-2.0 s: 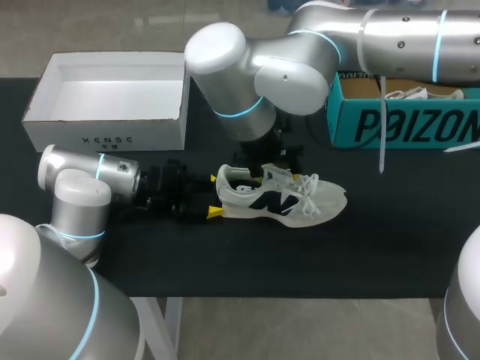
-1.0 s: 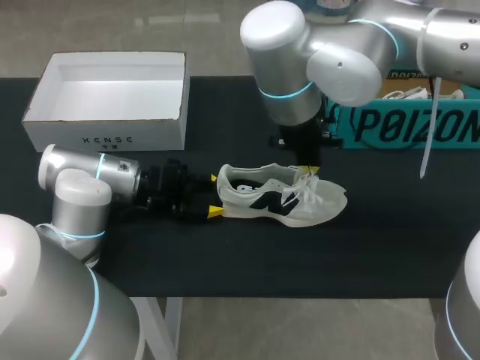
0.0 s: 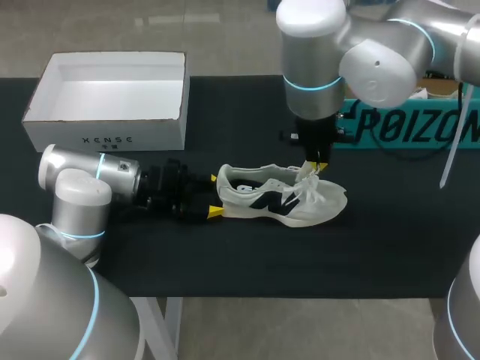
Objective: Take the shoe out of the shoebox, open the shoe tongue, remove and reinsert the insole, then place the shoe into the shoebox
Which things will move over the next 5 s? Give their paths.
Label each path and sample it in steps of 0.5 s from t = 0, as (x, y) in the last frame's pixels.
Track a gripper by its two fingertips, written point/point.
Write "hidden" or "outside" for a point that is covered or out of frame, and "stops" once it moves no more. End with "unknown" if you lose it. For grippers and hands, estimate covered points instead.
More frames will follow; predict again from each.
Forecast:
robot's right gripper: (317, 167)/(319, 167) (307, 165)/(325, 165) (280, 171)/(317, 155) (283, 182)/(308, 153) (275, 185)/(281, 149) (256, 188)/(249, 171) (258, 178)/(258, 178) (271, 177)/(271, 177) (274, 175)/(274, 175) (275, 180)/(275, 180) (275, 187)/(275, 177)

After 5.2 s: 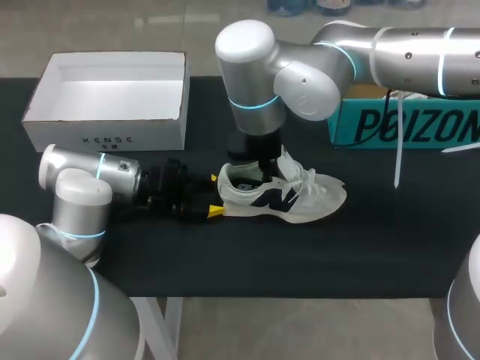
black insole: (282, 195) (282, 197) (282, 197) (282, 197) (282, 194) (282, 190) (281, 185) (279, 184) (270, 181) (258, 155) (251, 125)
robot's right gripper: (274, 187)/(275, 176) (271, 199)/(271, 187) (271, 196)/(271, 195) (268, 197)/(268, 196) (270, 185)/(270, 184) (280, 178)/(280, 178) (275, 171)/(275, 171) (270, 169)/(270, 169) (257, 168)/(257, 168) (250, 147)/(250, 146) (244, 102)/(244, 102)

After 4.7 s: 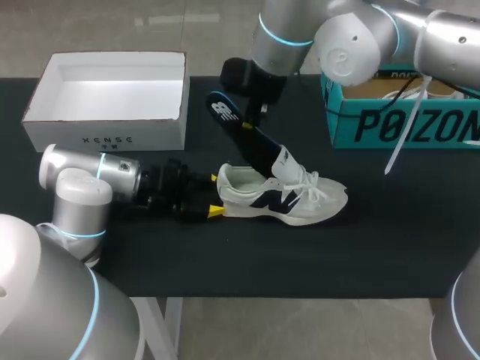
black insole: (253, 141) (250, 119) (251, 120) (252, 97) (253, 85) (265, 97) (275, 111) (277, 114) (284, 121) (291, 129) (301, 131)
robot's right gripper: (247, 125)/(247, 125) (248, 99)/(248, 99) (248, 100)/(249, 99) (246, 77)/(246, 77) (245, 65)/(245, 64) (268, 86)/(268, 85) (278, 97)/(278, 97) (278, 98)/(278, 97) (288, 107)/(288, 107) (296, 114)/(296, 113) (312, 118)/(312, 117)

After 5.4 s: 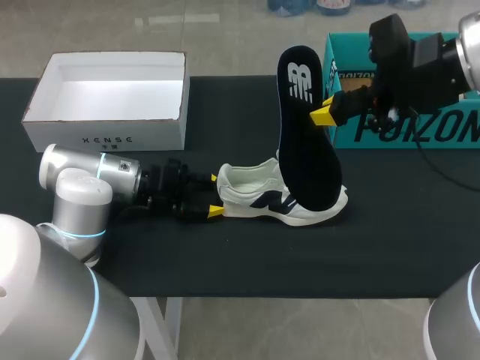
robot's left gripper: (224, 190)/(223, 211) (220, 189)/(218, 217) (205, 183)/(201, 211) (209, 170)/(201, 198) (216, 160)/(205, 186) (218, 156)/(208, 183) (217, 148)/(207, 175) (222, 154)/(212, 181) (222, 154)/(212, 181) (227, 144)/(217, 172) (249, 141)/(240, 168)

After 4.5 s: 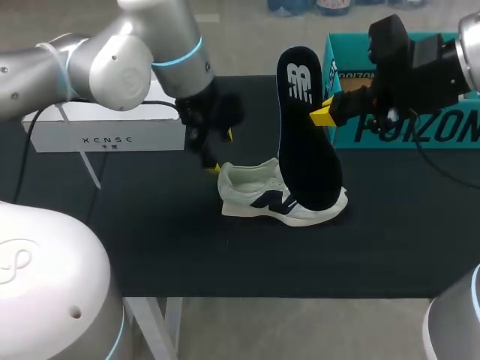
white sneaker: (281, 194) (281, 194) (281, 194) (281, 194) (282, 194) (282, 192) (270, 188) (274, 199) (273, 203) (277, 205) (278, 205)
robot's left gripper: (227, 144)/(217, 172) (249, 141)/(240, 168) (261, 156)/(254, 182) (262, 166)/(258, 179) (261, 174)/(260, 175) (263, 168)/(262, 169) (264, 157)/(263, 157) (279, 167)/(277, 167) (287, 177)/(286, 177) (292, 179)/(289, 178) (313, 165)/(282, 165)

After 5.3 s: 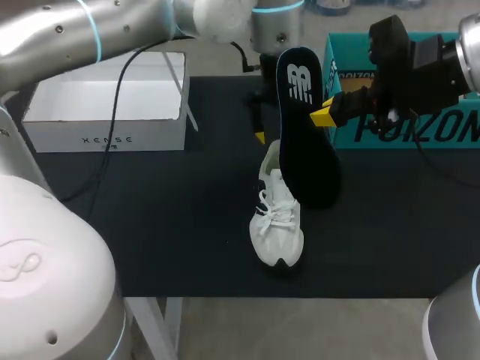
black insole: (308, 133) (308, 133) (308, 133) (308, 133) (308, 133) (308, 133) (308, 133) (315, 130) (345, 135) (353, 133) (346, 125)
robot's left gripper: (303, 135)/(265, 142) (258, 125)/(223, 141) (241, 122)/(216, 151) (236, 115)/(225, 150) (250, 115)/(245, 150) (281, 101)/(277, 136) (286, 100)/(283, 136) stops
robot's right gripper: (313, 120)/(313, 119) (313, 120)/(313, 119) (313, 120)/(313, 119) (313, 120)/(313, 119) (313, 120)/(313, 119) (313, 120)/(313, 119) (313, 120)/(313, 119) (313, 120)/(314, 119) (362, 112)/(362, 112) (360, 114)/(360, 114) (351, 104)/(351, 104)

